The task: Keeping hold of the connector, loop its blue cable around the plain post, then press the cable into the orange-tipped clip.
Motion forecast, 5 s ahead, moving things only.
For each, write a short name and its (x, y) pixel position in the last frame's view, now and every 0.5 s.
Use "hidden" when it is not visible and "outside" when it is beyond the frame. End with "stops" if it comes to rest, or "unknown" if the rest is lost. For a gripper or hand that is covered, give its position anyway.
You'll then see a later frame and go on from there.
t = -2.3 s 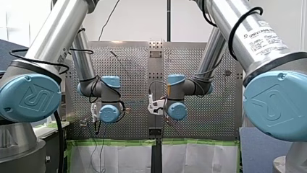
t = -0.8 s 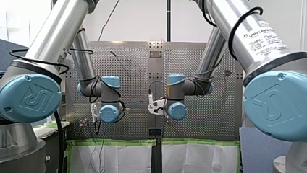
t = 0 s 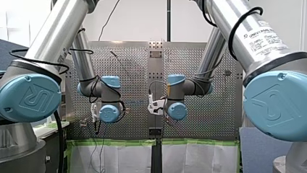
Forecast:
blue cable with connector: (115, 122) (115, 122) (115, 122) (114, 127) (113, 130) (113, 130) (113, 129) (115, 121) (117, 109) (118, 98) (117, 90)
robot's left gripper: (121, 106) (121, 106) (121, 106) (119, 109) (119, 109) (119, 109) (118, 109) (117, 100) (117, 86) (115, 69) (110, 56)
robot's right gripper: (165, 102) (165, 102) (165, 102) (167, 111) (167, 114) (167, 114) (168, 114) (164, 102) (163, 80) (160, 59) (158, 56)

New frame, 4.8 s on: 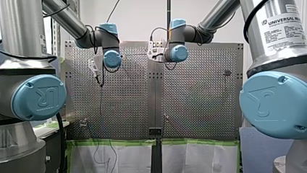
blue cable with connector: (118, 92) (117, 88) (116, 85) (115, 84) (114, 84) (113, 85) (112, 87) (111, 89) (114, 92) (115, 95) (114, 98)
robot's left gripper: (113, 59) (107, 50) (104, 43) (100, 36) (101, 39) (100, 42) (95, 46) (96, 51) (98, 54) (102, 62) (102, 64)
robot's right gripper: (159, 57) (157, 53) (156, 47) (155, 44) (153, 45) (152, 47) (153, 48) (151, 51) (154, 55) (154, 61) (150, 74)

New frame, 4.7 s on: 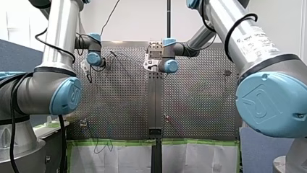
blue cable with connector: (115, 97) (114, 98) (116, 99) (116, 99) (117, 99) (119, 99) (121, 100) (123, 100) (125, 101) stops
robot's right gripper: (152, 66) (149, 75) (148, 81) (150, 99) (151, 117) (157, 132) (165, 139) (174, 154) (182, 157) (189, 167) (191, 159)

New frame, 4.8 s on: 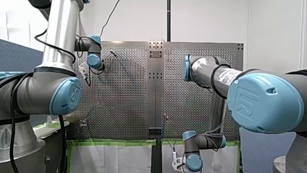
blue cable with connector: (126, 103) (126, 100) (126, 99) stops
robot's right gripper: (190, 164) (192, 151) (195, 138) (197, 137) (201, 137) stops

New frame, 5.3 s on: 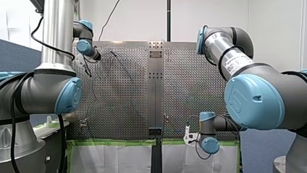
robot's left gripper: (98, 57) (101, 60) (103, 64) (101, 63) (99, 51) (103, 41) (105, 42) (106, 43) (108, 45) (108, 46) (112, 45)

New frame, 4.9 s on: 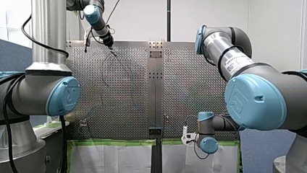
robot's left gripper: (111, 45) (113, 45) (114, 45) (115, 44) (121, 46) (122, 50) (120, 51) (120, 55) stops

